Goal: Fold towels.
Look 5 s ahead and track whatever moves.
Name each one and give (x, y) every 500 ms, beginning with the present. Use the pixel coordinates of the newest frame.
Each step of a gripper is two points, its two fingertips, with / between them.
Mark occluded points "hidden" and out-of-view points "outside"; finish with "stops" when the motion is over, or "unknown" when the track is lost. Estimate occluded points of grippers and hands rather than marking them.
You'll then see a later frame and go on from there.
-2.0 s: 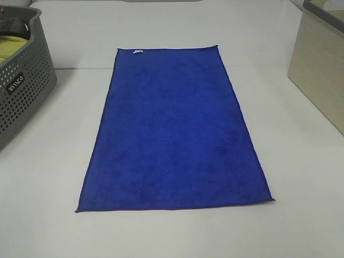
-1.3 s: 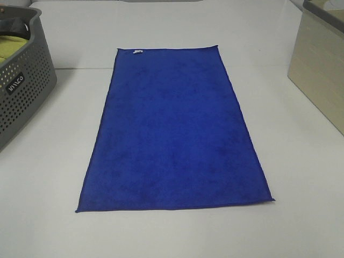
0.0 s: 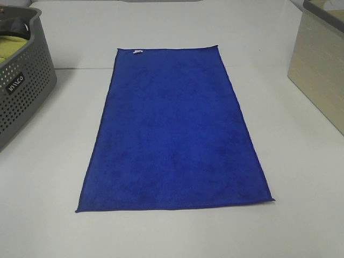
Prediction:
left gripper: outside outside outside outside outside outside outside (74, 172)/(48, 192) (82, 175)/(57, 193) (100, 176)/(76, 192) (106, 181)/(91, 191)
right gripper: outside outside outside outside outside outside outside (281, 166)/(315, 174) (273, 168)/(304, 177) (264, 171)/(289, 185) (257, 177)/(273, 188)

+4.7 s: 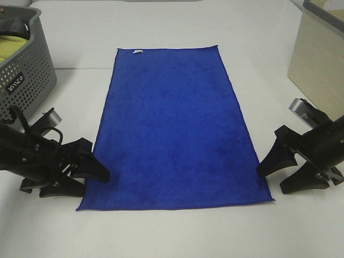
blue towel: (173, 135) (173, 135) (171, 147) (170, 164) (169, 150) (170, 123) (172, 96) (171, 91) (168, 92) (168, 96) (168, 98)
left gripper: (108, 177)/(84, 191) (104, 185)/(96, 191) (90, 205)/(88, 209) (72, 229)/(69, 234) (79, 200)/(76, 205) (97, 130)/(94, 134) (115, 60)/(112, 63) (115, 54)/(113, 58) (109, 63)/(107, 66) (113, 61)/(108, 65) (121, 58)/(103, 64)
right gripper: (259, 173)/(283, 189) (256, 181)/(264, 188) (261, 201)/(264, 205) (271, 225)/(274, 230) (267, 184)/(270, 188) (251, 112)/(253, 116) (235, 41)/(237, 44) (232, 47)/(234, 50) (223, 55)/(225, 58) (221, 61)/(230, 64) (219, 62)/(239, 66)

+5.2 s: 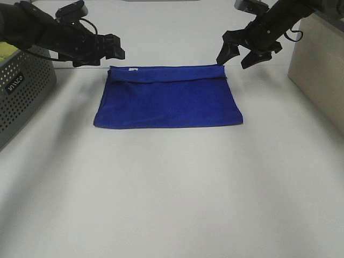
blue towel: (168, 98) (168, 98) (168, 98) (170, 98) (168, 114) (166, 127) (167, 117) (164, 108) stops
left gripper: (124, 56)/(99, 63) (113, 83)/(87, 96) (112, 102)/(88, 115) (116, 113)/(110, 117) (104, 131)/(102, 134) (93, 142)/(90, 144) (101, 111)/(98, 113) (112, 86)/(109, 88) (111, 88)/(108, 90) (116, 87)/(85, 95) (110, 104)/(79, 110)
right gripper: (219, 63)/(243, 67) (234, 91)/(258, 99) (231, 104)/(253, 114) (231, 113)/(237, 116) (241, 134)/(243, 136) (249, 146)/(252, 148) (241, 112)/(244, 114) (230, 91)/(232, 94) (231, 100)/(233, 102) (217, 99)/(242, 108) (221, 101)/(248, 110)

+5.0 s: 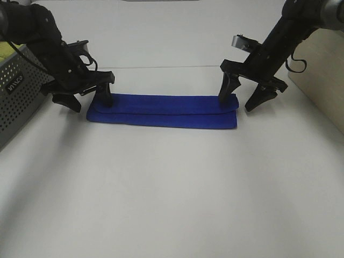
blue towel: (162, 110) (161, 110) (153, 111) (148, 104) (153, 103) (165, 107) (172, 110) stops
left gripper: (110, 104)/(79, 110) (110, 105)/(91, 110) (99, 103)/(96, 105) (113, 72)/(110, 74) (138, 59)/(129, 64) (172, 64)/(153, 74) (181, 61)/(157, 75) (153, 48)/(129, 61) (134, 41)/(109, 53) (123, 37)/(96, 46) (83, 4)/(51, 7)
right gripper: (221, 101)/(248, 110) (221, 101)/(248, 110) (221, 102)/(248, 110) (221, 102)/(248, 110) (219, 101)/(246, 109) (217, 98)/(244, 107) (204, 94)/(229, 107) (178, 90)/(198, 107) (162, 86)/(179, 107) (182, 69)/(202, 86) (228, 32)/(260, 39)

